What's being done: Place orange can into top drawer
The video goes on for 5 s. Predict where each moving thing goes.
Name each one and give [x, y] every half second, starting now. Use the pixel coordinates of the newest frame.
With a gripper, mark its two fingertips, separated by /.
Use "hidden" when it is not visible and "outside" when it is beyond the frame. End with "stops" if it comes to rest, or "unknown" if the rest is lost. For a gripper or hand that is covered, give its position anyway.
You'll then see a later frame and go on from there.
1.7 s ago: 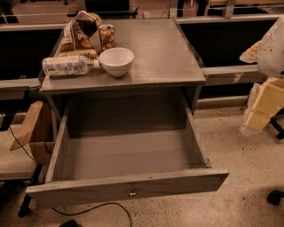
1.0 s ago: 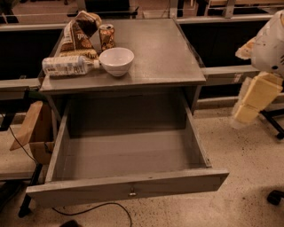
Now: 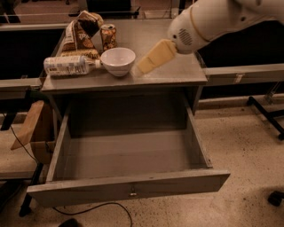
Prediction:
robot gripper with yellow fingers: [135, 72]/[171, 33] [133, 64]/[169, 29] [128, 61]/[163, 30] [121, 57]/[155, 32] [113, 43]/[144, 27] [105, 32]/[134, 20] [95, 26]/[123, 16] [90, 27]/[118, 16] [88, 28]/[116, 16] [85, 30]/[113, 17] [87, 32]/[107, 20]

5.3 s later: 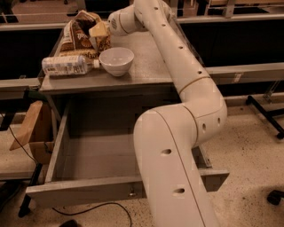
orange can: [103, 39] [104, 38] [111, 33] [119, 27] [126, 20] [140, 11] [153, 12] [154, 34] [150, 49] [148, 76] [139, 106]
robot gripper with yellow fingers: [91, 32]/[102, 23] [93, 31]/[103, 22] [99, 24]/[109, 16] [107, 15]/[117, 8] [114, 6]/[124, 0] [129, 0]/[139, 0] [142, 0]/[151, 0] [142, 15]/[151, 7] [138, 32]/[149, 24] [137, 60]/[147, 52] [127, 92]/[137, 84]

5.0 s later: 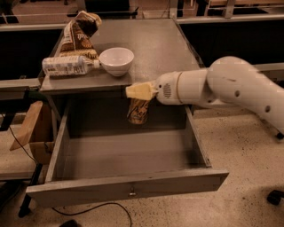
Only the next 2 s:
orange can: [139, 106] [123, 117] [113, 130] [108, 139] [105, 144]
robot gripper with yellow fingers: [127, 92]/[137, 84] [111, 106]/[119, 98] [101, 123]/[109, 113] [97, 133]/[105, 122] [93, 140]/[103, 127]

